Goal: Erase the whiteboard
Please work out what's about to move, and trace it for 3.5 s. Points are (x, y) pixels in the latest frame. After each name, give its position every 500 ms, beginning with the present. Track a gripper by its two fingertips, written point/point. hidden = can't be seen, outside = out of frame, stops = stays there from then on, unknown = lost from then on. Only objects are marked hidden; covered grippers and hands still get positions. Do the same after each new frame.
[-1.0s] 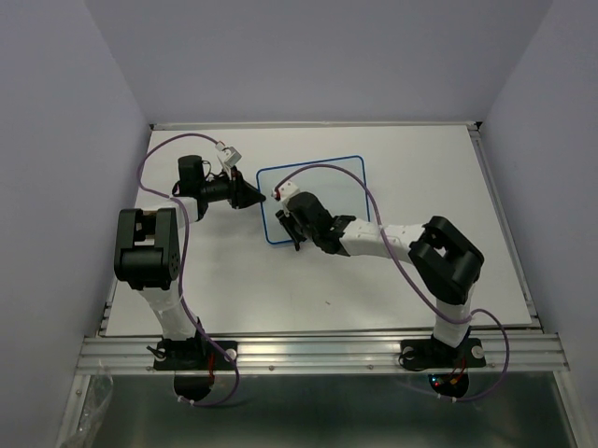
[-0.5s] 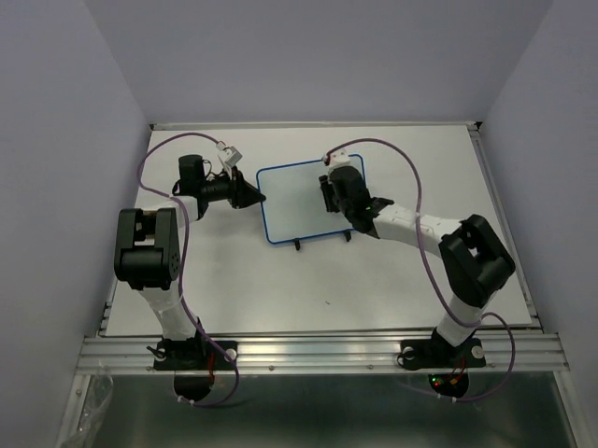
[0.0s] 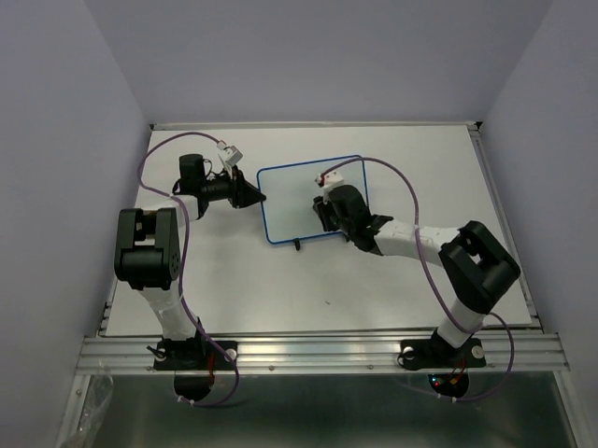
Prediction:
red eraser: hidden hidden hidden (375, 192) hidden (417, 203) (415, 213) (415, 213)
robot's left gripper: (264, 194)/(267, 197) (264, 194)/(267, 197) (264, 194)/(267, 197) (264, 194)/(267, 197) (250, 177)/(266, 190) (172, 183)/(197, 165) (160, 218)/(181, 192) (156, 222)/(175, 195)
robot's right gripper: (319, 213)/(328, 209) (304, 227)/(312, 222) (357, 204)/(367, 203) (373, 199)/(383, 198) (381, 194)/(391, 195) (415, 201)/(424, 205) (403, 208)/(429, 220) (424, 175)/(451, 193)

